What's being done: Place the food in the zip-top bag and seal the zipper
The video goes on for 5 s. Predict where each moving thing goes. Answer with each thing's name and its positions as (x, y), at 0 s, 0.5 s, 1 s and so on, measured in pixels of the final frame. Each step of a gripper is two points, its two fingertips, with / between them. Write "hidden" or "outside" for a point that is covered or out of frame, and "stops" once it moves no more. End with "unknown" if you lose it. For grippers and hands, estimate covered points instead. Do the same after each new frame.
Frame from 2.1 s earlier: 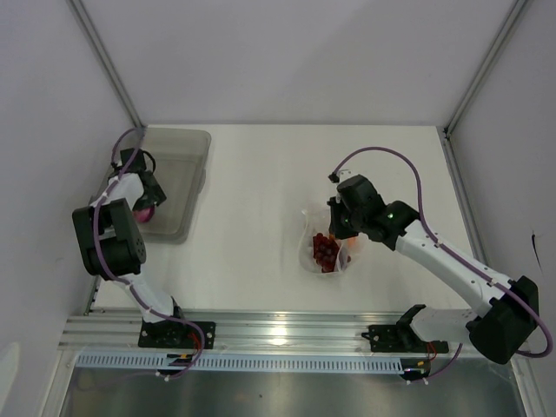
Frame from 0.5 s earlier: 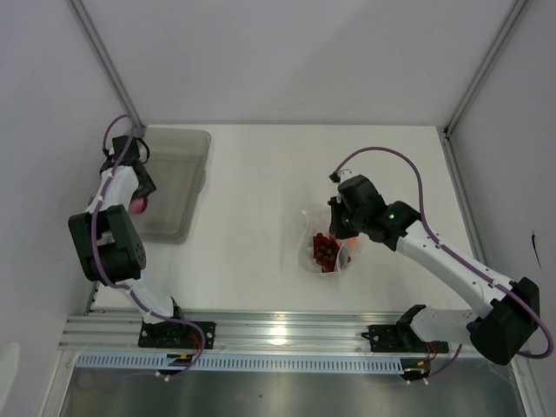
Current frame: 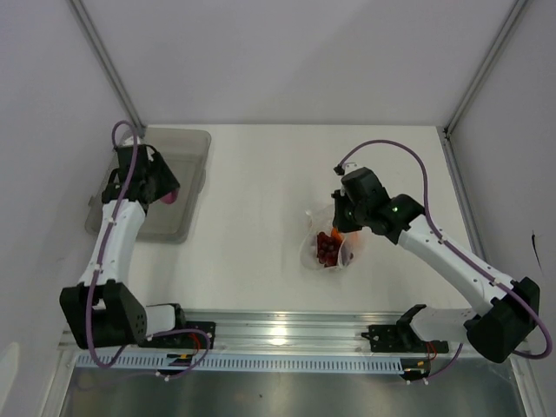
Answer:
clear zip-top bag: (333, 238) (331, 236) (329, 235) (329, 234) (329, 232) (329, 232) (330, 232) (331, 235) (327, 240) (322, 242) (320, 242)
red onion: (168, 193) (239, 204) (284, 216) (304, 225) (319, 233) (324, 233) (322, 238) (323, 246) (321, 250) (316, 253) (313, 253)
orange fruit: (343, 235) (341, 233) (341, 233) (341, 233) (341, 232) (343, 232) (344, 233) (342, 235) (336, 237) (331, 237) (330, 237)
bunch of red grapes: (330, 249) (329, 248) (328, 248) (328, 248) (328, 249) (328, 248) (329, 249) (331, 252) (328, 255) (324, 256) (321, 256)
robot's left gripper: (158, 192)/(175, 182) (238, 200)/(254, 198) (282, 215)/(295, 215) (304, 224)/(318, 225) (319, 232)/(333, 233) (320, 230)/(335, 231) (311, 228)/(335, 231) (295, 213)/(320, 220) (217, 201)/(244, 193) (154, 217)/(174, 196) (132, 224)/(144, 203)
robot's right gripper: (334, 223)/(334, 223) (332, 220)/(332, 220) (333, 220)/(333, 220) (332, 215)/(332, 215) (332, 215)/(332, 215) (334, 216)/(334, 216) (335, 217)/(335, 217) (334, 219)/(334, 219) (329, 223)/(329, 223) (320, 226)/(320, 226) (315, 226)/(315, 226)

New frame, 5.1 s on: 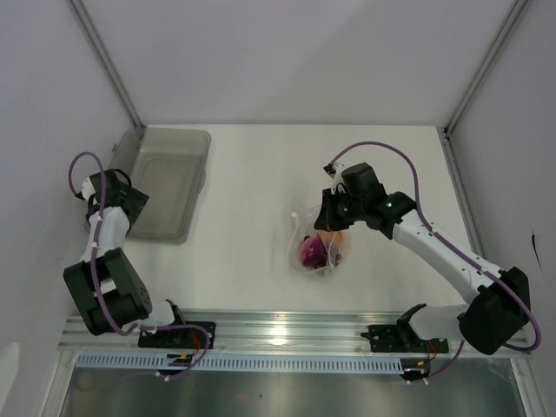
robot's left gripper: (130, 224)/(143, 203) (116, 228)/(127, 207) (103, 216)/(115, 197) (97, 219)/(114, 203) (104, 218)/(124, 207) (108, 219)/(129, 211) (111, 219)/(127, 213) (114, 220)/(124, 216) (113, 213)/(123, 207) (148, 194)/(159, 188) (228, 203)/(240, 200)

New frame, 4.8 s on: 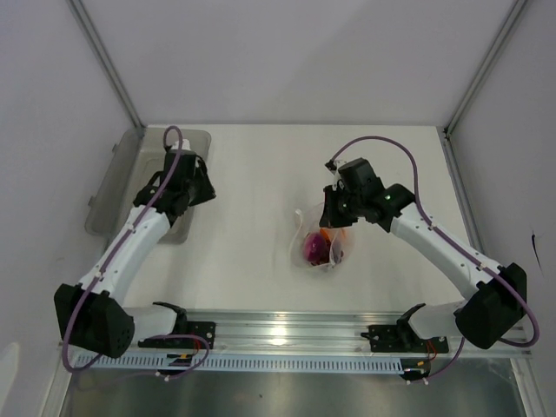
orange fruit: (332, 235) (332, 235) (331, 234) (345, 234) (342, 235) (335, 235) (332, 235) (332, 235) (331, 237) hidden hidden
robot's left gripper: (201, 194)/(212, 190) (269, 219)/(280, 220) (304, 228)/(315, 230) (312, 231)/(322, 233) (301, 224)/(329, 232) (293, 218)/(320, 227) (276, 228)/(294, 233) (285, 235)/(297, 239) (297, 243)/(297, 243) (312, 233)/(312, 233) (306, 242)/(306, 242)
robot's right gripper: (321, 224)/(321, 224) (321, 224)/(321, 224) (321, 221)/(321, 221) (324, 222)/(324, 222) (324, 220)/(324, 220) (325, 219)/(325, 219) (326, 219)/(326, 219) (325, 219)/(325, 219) (326, 221)/(326, 221) (334, 218)/(334, 218) (333, 226)/(333, 226)

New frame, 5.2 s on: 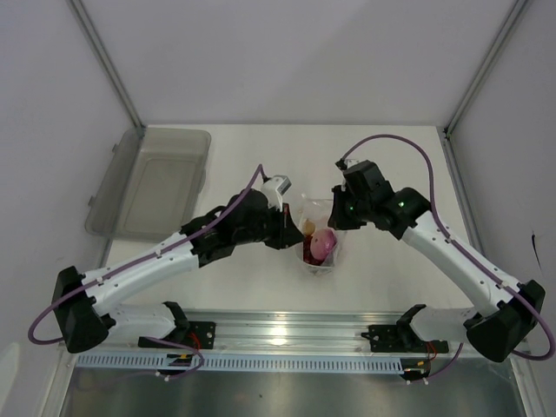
clear zip-top bag: (321, 235) (319, 239) (327, 238) (329, 238) (338, 241) (335, 248) (329, 251) (316, 253) stops
red onion: (323, 244) (323, 251) (332, 252) (334, 253) (347, 257) (342, 264) (333, 263) (314, 268) (309, 270) (314, 268) (313, 264)
orange fruit: hidden hidden (327, 246) (328, 247) hidden (354, 259) (350, 256) (331, 267) (325, 271) (330, 267) (330, 265)
bunch of red grapes: (314, 253) (314, 256) (319, 255) (319, 256) (325, 261) (327, 262) (326, 265) (304, 262) (297, 261) (301, 265) (302, 268)
robot's left gripper: (303, 238)/(303, 238) (305, 236)/(305, 236) (312, 235)/(312, 235) (313, 236)/(313, 236) (334, 232)/(334, 232) (316, 240)/(316, 240) (311, 242)/(311, 242) (310, 229)/(310, 229) (314, 229)/(314, 229) (303, 236)/(313, 244) (298, 244)/(308, 256)
robot's right gripper: (329, 224)/(329, 224) (328, 232)/(330, 232) (336, 229)/(348, 228) (351, 229)/(351, 229) (365, 231)/(365, 231) (338, 245)/(338, 245) (317, 244)/(317, 244) (304, 250)/(304, 250) (301, 255)/(301, 255) (310, 249)/(310, 249) (308, 244)/(308, 244)

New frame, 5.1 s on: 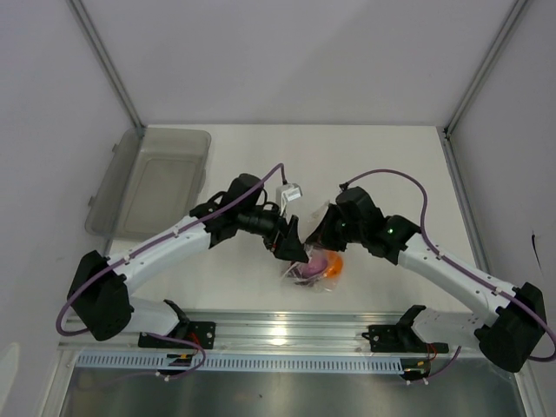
clear zip-top bag: (314, 253) (314, 251) (314, 250) (310, 252) (300, 261) (295, 267) (291, 270) (291, 266) (305, 264) (323, 265) (317, 268)
red onion: (313, 263) (312, 259) (312, 257) (308, 259) (298, 267) (295, 273) (292, 275) (291, 270) (301, 268) (312, 273) (305, 278)
garlic bulb: hidden hidden (331, 236) (327, 242) (320, 257) (319, 263) (315, 269) (319, 266) (341, 262) (363, 258) hidden
orange fruit: (330, 264) (332, 262) (333, 259) (328, 265) (315, 282) (312, 289) (308, 294) (309, 290) (328, 281) (349, 275) (343, 279)
bunch of red grapes: (302, 269) (304, 267) (305, 266) (300, 269) (287, 278) (281, 282) (278, 285) (279, 279) (304, 270) (329, 267) (323, 270)
robot's left gripper: (299, 247)/(308, 260) (301, 248)/(313, 263) (302, 246)/(302, 246) (302, 246)/(302, 246) (297, 251)/(297, 251) (289, 255)/(289, 255) (286, 258)/(286, 258) (285, 255)/(285, 255) (281, 238)/(287, 250) (302, 226)/(313, 251) (306, 240)/(316, 265)
robot's right gripper: (307, 240)/(307, 240) (307, 232)/(307, 232) (305, 228)/(317, 233) (330, 215)/(347, 217) (323, 228)/(338, 225) (324, 231)/(335, 223) (318, 239)/(321, 227) (319, 231)/(319, 231) (322, 232)/(322, 232) (315, 251)/(315, 251) (315, 251)/(315, 251)

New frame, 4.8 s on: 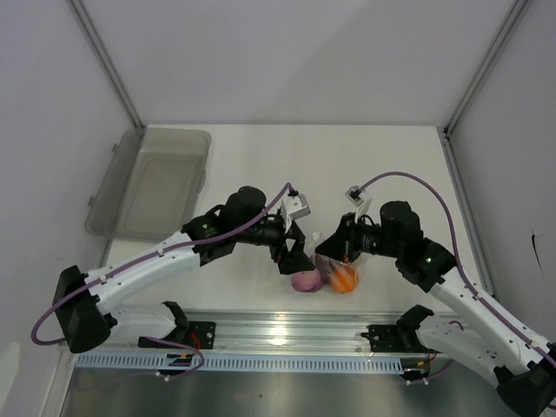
clear zip-top bag: (320, 267) (314, 269) (312, 274) (300, 284) (299, 283) (300, 281) (302, 284) (304, 286) (302, 285) (306, 281) (314, 278)
red onion: (306, 278) (305, 279) (298, 285) (283, 286) (281, 283) (281, 282) (288, 288) (292, 291) (291, 289) (294, 284) (301, 279)
garlic bulb: hidden hidden (344, 267) (336, 290) (334, 289) (335, 287) (340, 286) (344, 285) (342, 283) (347, 278) (354, 274)
orange fruit: (343, 278) (342, 281) (332, 287) (315, 305) (313, 305) (314, 302) (321, 304) (326, 305) (324, 304) (328, 299) (338, 294)
bunch of red grapes: (324, 269) (321, 270) (314, 274) (305, 284) (303, 283) (304, 281) (309, 283) (313, 285) (312, 284) (315, 279) (321, 276)
robot's left gripper: (306, 240)/(315, 266) (314, 255)/(314, 255) (306, 260)/(306, 260) (305, 264)/(305, 264) (308, 261)/(308, 261) (308, 262)/(308, 262) (308, 251)/(309, 265) (319, 245)/(321, 252) (322, 247)/(323, 250) (321, 243)/(321, 244) (321, 241)/(321, 241)
robot's right gripper: (315, 249)/(315, 249) (317, 250)/(317, 250) (319, 243)/(327, 236) (316, 259)/(318, 249) (312, 268)/(313, 261) (309, 259)/(309, 259) (312, 263)/(312, 263) (312, 263)/(312, 263) (312, 259)/(312, 259) (314, 252)/(314, 252) (318, 243)/(318, 243)

